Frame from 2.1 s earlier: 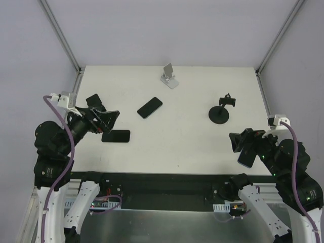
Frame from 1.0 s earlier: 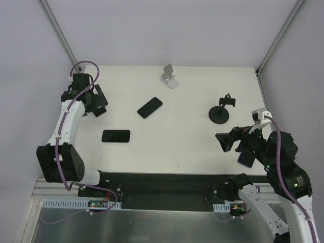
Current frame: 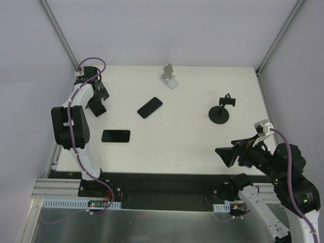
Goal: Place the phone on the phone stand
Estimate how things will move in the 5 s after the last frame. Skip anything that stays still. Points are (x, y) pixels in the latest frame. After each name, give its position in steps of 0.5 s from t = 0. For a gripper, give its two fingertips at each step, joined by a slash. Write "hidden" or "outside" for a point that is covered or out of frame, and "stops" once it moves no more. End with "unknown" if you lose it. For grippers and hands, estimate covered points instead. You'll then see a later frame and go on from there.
black folding phone stand: (96, 105) (96, 105) (95, 105) (94, 96) (92, 90) (90, 93) stops
robot's left gripper: (88, 106)/(103, 100) (88, 105)/(102, 98) (88, 104)/(99, 99) (87, 96)/(95, 88) (86, 93)/(92, 84) (84, 95)/(89, 85) (85, 94)/(90, 83) (84, 99)/(94, 85) (104, 145)/(111, 128) (114, 148)/(118, 131) (120, 146)/(122, 129)

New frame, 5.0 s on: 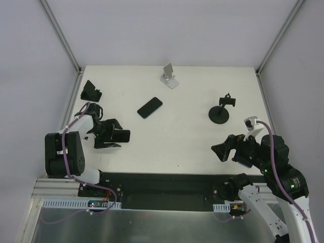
black phone: (116, 136) (116, 136) (116, 136) (118, 136) (134, 134) (170, 139) (179, 146) (183, 149) (184, 134) (186, 125) (189, 123)
robot's left gripper: (120, 146)/(122, 129) (123, 145)/(124, 129) (123, 144)/(123, 131) (123, 143)/(124, 133) (133, 138)/(143, 131) (163, 143)/(173, 150) (171, 148)/(179, 158) (171, 148)/(178, 159) (156, 128)/(170, 134) (173, 135)/(176, 137) (176, 129)/(177, 131)
robot's right gripper: (212, 146)/(228, 142) (213, 146)/(228, 142) (213, 146)/(228, 142) (213, 145)/(229, 141) (198, 145)/(211, 144) (189, 138)/(199, 140) (187, 140)/(192, 141) (185, 144)/(185, 144) (190, 131)/(190, 131) (194, 122)/(194, 122) (196, 121)/(196, 121)

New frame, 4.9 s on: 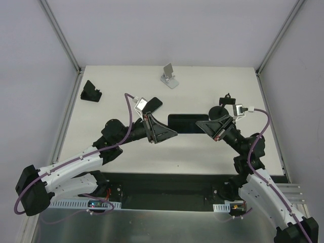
black phone: (188, 124) (190, 123) (185, 122) (191, 133) (190, 135) (187, 130) (159, 109) (127, 98) (99, 88) (86, 85) (90, 82)
robot's left gripper: (176, 129)/(177, 131) (178, 126)/(178, 126) (174, 124)/(174, 124) (179, 132)/(179, 133) (182, 122)/(181, 124) (183, 128)/(183, 128) (154, 105)/(155, 105) (109, 90)/(110, 90) (93, 77)/(93, 77) (88, 81)/(89, 81) (90, 78)/(91, 78)
robot's right gripper: (196, 121)/(196, 121) (198, 121)/(198, 120) (194, 126)/(192, 124) (190, 132)/(190, 131) (190, 132)/(190, 132) (190, 130)/(190, 130) (193, 127)/(196, 125) (192, 134)/(195, 133) (192, 136)/(196, 134) (195, 136)/(203, 131) (195, 136)/(204, 132)

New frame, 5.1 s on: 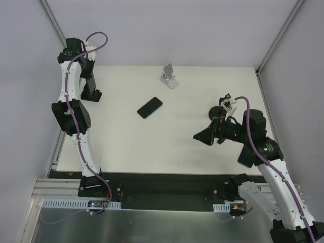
robot's left gripper: (90, 78)/(91, 79) (91, 81)/(91, 81) (88, 80)/(95, 82) (79, 81)/(90, 81) (78, 81)/(92, 80) (85, 101)/(99, 94) (122, 109)/(132, 108) (129, 115)/(139, 115) (140, 110)/(149, 110) (163, 73)/(172, 73) (165, 73)/(169, 73)
robot's right gripper: (194, 136)/(203, 132) (193, 138)/(201, 133) (192, 138)/(199, 135) (192, 139)/(199, 135) (192, 139)/(200, 136) (195, 136)/(207, 137) (185, 123)/(199, 127) (189, 121)/(203, 127) (194, 126)/(209, 127) (193, 133)/(207, 131) (200, 130)/(214, 128)

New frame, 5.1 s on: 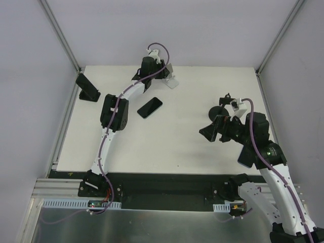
silver phone stand: (170, 77) (162, 81) (118, 92) (88, 115) (83, 108) (85, 107) (84, 109) stops
robot's left gripper: (166, 72)/(169, 72) (161, 73)/(162, 73) (110, 94)/(110, 94) (81, 118)/(82, 118) (74, 101)/(75, 101) (77, 102)/(78, 102) (76, 106)/(77, 105) (72, 108)/(78, 105) (72, 111)/(77, 107) (75, 108)/(78, 105) (79, 109)/(83, 106)
robot's right gripper: (200, 130)/(214, 128) (202, 133)/(215, 131) (199, 136)/(211, 132) (194, 140)/(203, 134) (195, 141)/(204, 133) (195, 138)/(205, 131) stops

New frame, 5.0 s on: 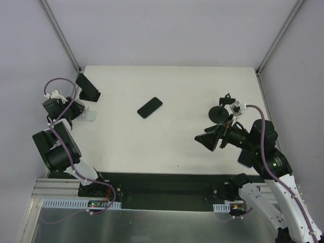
robot's left gripper: (79, 109)/(83, 106) (75, 120)/(84, 110) (123, 97)/(135, 96) (145, 98)/(156, 100) (144, 106)/(157, 108) (145, 113)/(159, 119) (151, 117)/(155, 118) (150, 123)/(157, 125) (144, 105)/(160, 106) (141, 109)/(156, 111) (146, 113)/(155, 114)
robot's right gripper: (195, 137)/(205, 130) (195, 137)/(205, 130) (194, 139)/(205, 133) (195, 140)/(207, 134) (196, 140)/(207, 135) (197, 141)/(208, 135) (196, 140)/(208, 137) (191, 141)/(204, 143) stops

